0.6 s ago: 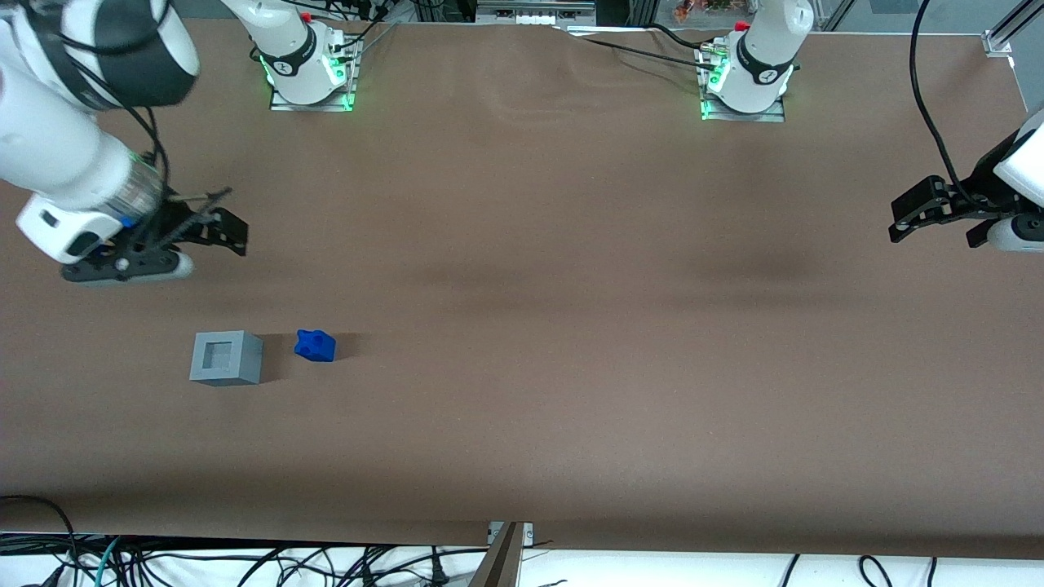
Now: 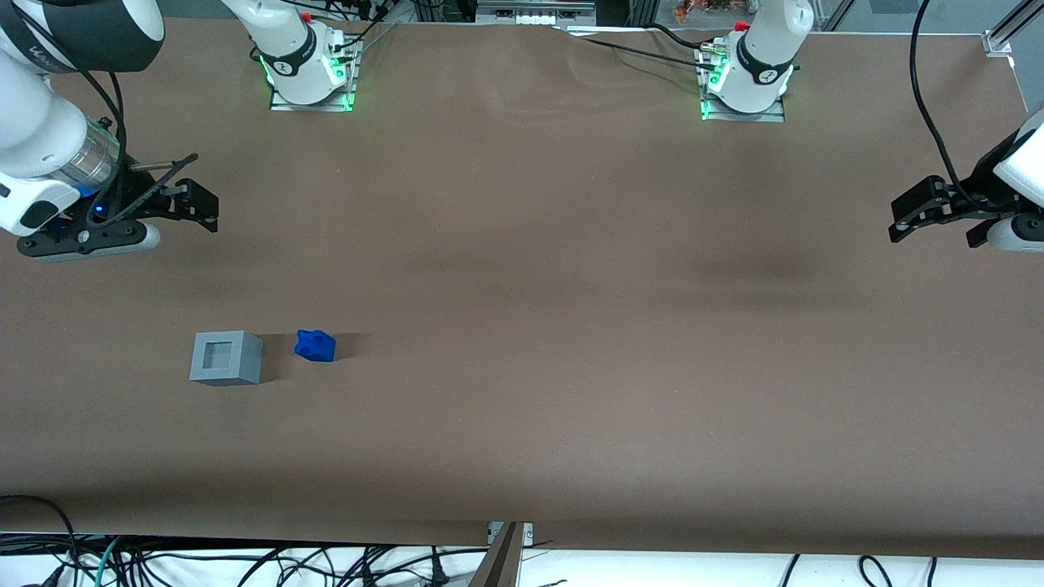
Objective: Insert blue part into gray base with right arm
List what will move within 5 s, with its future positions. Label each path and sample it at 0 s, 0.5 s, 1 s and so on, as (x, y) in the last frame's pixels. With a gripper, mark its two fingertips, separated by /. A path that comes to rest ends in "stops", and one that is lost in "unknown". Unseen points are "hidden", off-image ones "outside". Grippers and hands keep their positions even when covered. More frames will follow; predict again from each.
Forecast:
gripper: (147, 235)/(211, 227) (146, 203)/(209, 194) (136, 194)/(200, 186) (136, 194)/(199, 186) (136, 194)/(199, 186) (137, 201)/(200, 193) (169, 241)/(227, 235) (238, 303)/(286, 305) (275, 323)/(320, 328) (291, 333)/(334, 337) (291, 340)/(334, 343)

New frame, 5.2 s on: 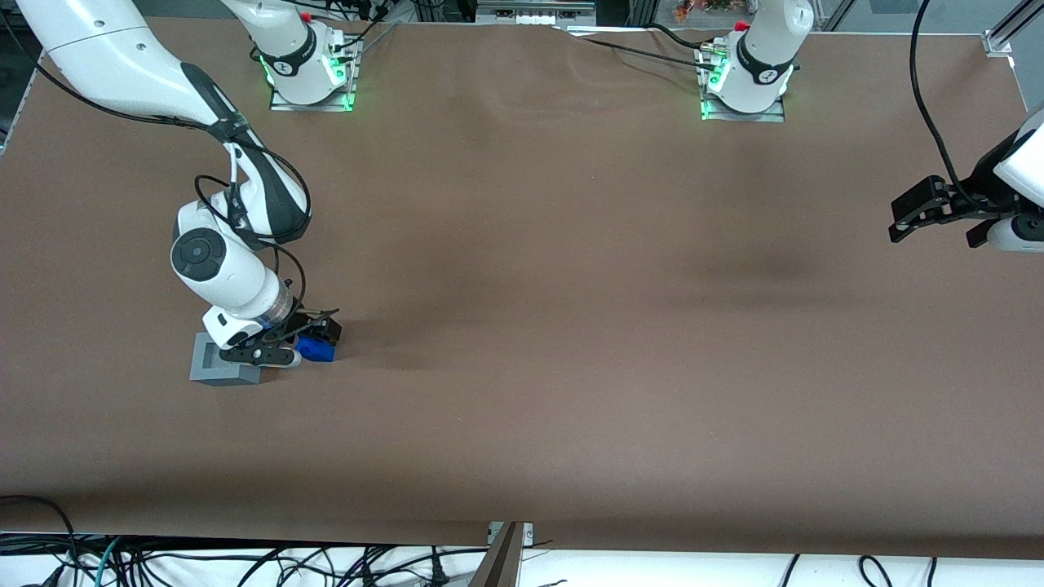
blue part: (315, 346) (316, 347) (273, 347) (228, 347) (203, 349) stops
gripper: (294, 341)/(334, 343) (302, 344)/(325, 345) (263, 340)/(288, 340) (193, 344)/(220, 339) (183, 351)/(210, 346) (184, 352)/(210, 348) (186, 355)/(212, 351) (190, 359)/(216, 356) (178, 361)/(218, 357) (154, 334)/(209, 327) (114, 225)/(179, 217)

